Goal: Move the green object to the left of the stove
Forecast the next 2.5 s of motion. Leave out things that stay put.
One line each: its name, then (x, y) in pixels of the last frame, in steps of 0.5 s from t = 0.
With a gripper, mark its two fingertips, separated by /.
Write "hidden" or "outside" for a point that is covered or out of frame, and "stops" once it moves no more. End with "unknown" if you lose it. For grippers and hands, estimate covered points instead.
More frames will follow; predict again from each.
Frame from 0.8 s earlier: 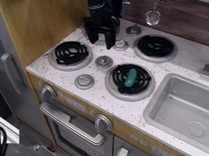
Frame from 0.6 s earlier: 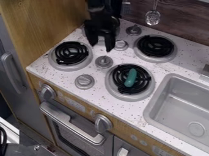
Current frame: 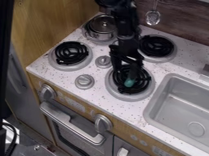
green toy cucumber: (131, 78) (132, 78) (126, 75) (109, 46) (77, 38) (73, 48)
black robot gripper: (117, 73)/(132, 79) (122, 79)/(139, 86) (120, 75)/(132, 80) (104, 46)/(113, 51) (73, 39)/(82, 42) (68, 45)/(79, 46)

